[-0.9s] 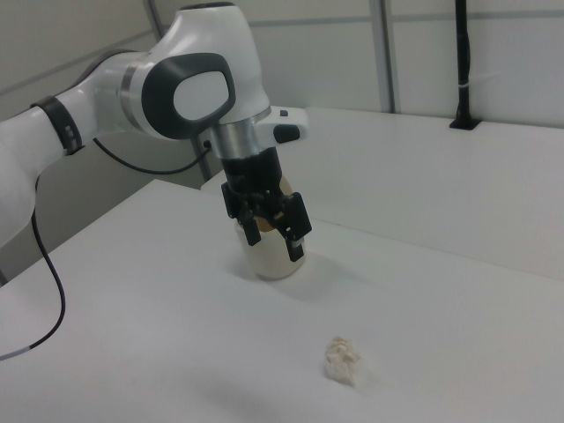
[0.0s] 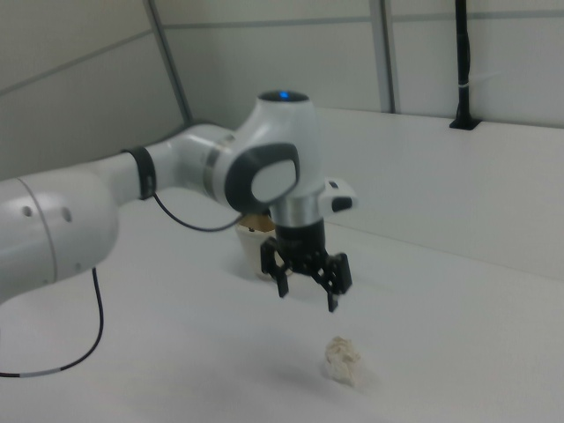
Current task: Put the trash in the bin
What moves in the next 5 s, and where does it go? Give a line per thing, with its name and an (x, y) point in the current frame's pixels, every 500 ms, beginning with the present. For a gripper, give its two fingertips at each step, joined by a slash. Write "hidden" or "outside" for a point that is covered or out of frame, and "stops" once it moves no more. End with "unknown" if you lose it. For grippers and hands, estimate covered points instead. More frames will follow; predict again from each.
crumpled white paper: (342, 360) (349, 357) (348, 346) (319, 301) (290, 256) (267, 221) hidden hidden hidden hidden hidden
gripper: (331, 307)/(286, 295) (362, 360)/(327, 353) (352, 346)/(342, 344) (287, 248)/(282, 246) (265, 214)/(261, 212) (274, 215)/(255, 205) (276, 223)/(243, 206) (262, 251)/(227, 235) (276, 260)/(241, 243) stops

